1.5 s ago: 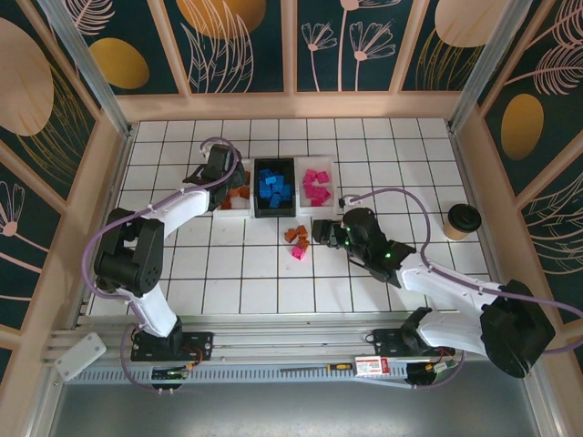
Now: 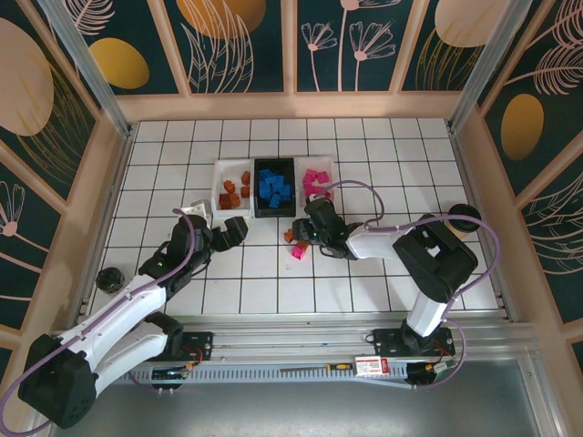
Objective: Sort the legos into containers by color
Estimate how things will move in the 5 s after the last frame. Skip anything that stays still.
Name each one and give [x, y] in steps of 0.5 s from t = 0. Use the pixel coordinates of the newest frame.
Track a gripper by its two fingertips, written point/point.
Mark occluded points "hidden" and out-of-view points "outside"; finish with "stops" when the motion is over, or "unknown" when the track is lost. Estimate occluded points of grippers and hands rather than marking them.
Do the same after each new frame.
orange lego brick: [290, 236] [290, 236] [290, 236] [290, 236] [290, 236] hidden hidden hidden hidden hidden [239, 184]
robot's left gripper: [215, 230]/[241, 221] [209, 233]/[236, 224] [200, 235]/[227, 225] [198, 239]/[225, 228] [218, 240]/[243, 234] [272, 235]/[290, 236] [280, 232]/[296, 235] [277, 231]/[283, 232] [219, 190]/[225, 188] [228, 177]/[245, 172] [218, 182]/[244, 173]
robot's right gripper: [297, 227]/[309, 226] [308, 225]/[313, 225] [250, 187]/[254, 186] [220, 177]/[235, 174] [247, 182]/[263, 179] [301, 217]/[317, 215] [315, 221]/[332, 221] [318, 220]/[335, 220] [321, 226]/[337, 226] [315, 242]/[333, 242] [294, 255]/[312, 252]

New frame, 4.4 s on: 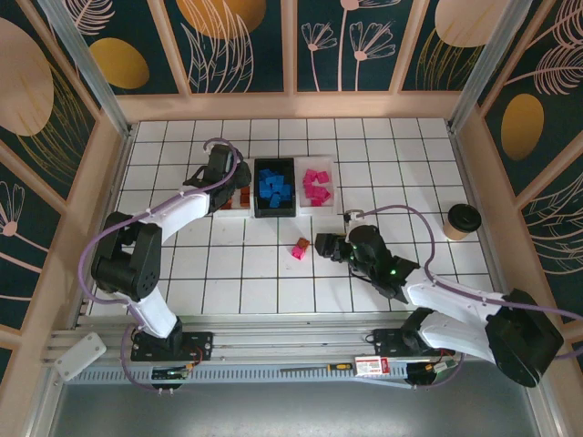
pink lego brick: [298, 252] hidden hidden [289, 233] [291, 216] hidden [314, 183] stops
robot's left gripper: [229, 174]/[242, 170] [220, 172]/[246, 164] [211, 210]/[237, 200] [210, 212]/[236, 202] [240, 230]/[266, 226] [256, 240]/[282, 240] [286, 238]/[310, 242] [291, 236]/[305, 239] [274, 235]/[284, 236] [227, 180]/[238, 177] [217, 163]/[247, 155]
robot's right gripper: [319, 236]/[336, 236] [295, 254]/[313, 251] [287, 253]/[300, 250] [284, 248]/[289, 247] [313, 201]/[317, 201] [309, 175]/[323, 178] [329, 200]/[344, 203] [339, 212]/[354, 214] [340, 216]/[355, 218] [339, 217]/[355, 220] [333, 216]/[359, 220]

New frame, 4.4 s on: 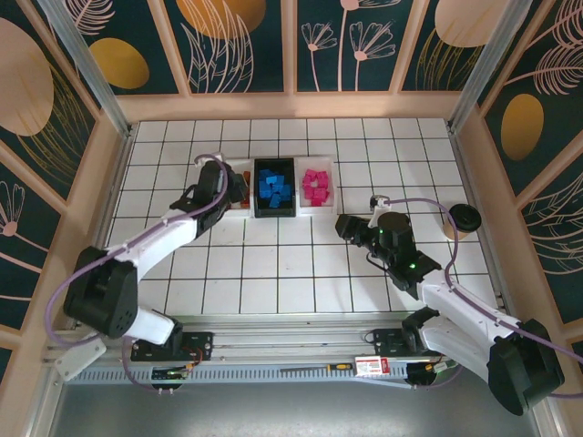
robot's left gripper: [227, 184]/[238, 181] [221, 169]/[251, 161] [176, 191]/[208, 180] [157, 183]/[193, 173] [156, 205]/[189, 198] [161, 194]/[194, 191] [160, 195]/[193, 192] [153, 198]/[186, 192] [149, 207]/[181, 198] stops
robot's right gripper: [339, 217]/[355, 220] [332, 217]/[358, 221] [348, 210]/[375, 219] [359, 208]/[387, 219] [359, 211]/[387, 221] [358, 213]/[386, 223] [355, 215]/[383, 223] [355, 215]/[383, 223] [357, 213]/[387, 219] [393, 194]/[426, 202] [397, 201]/[428, 207]

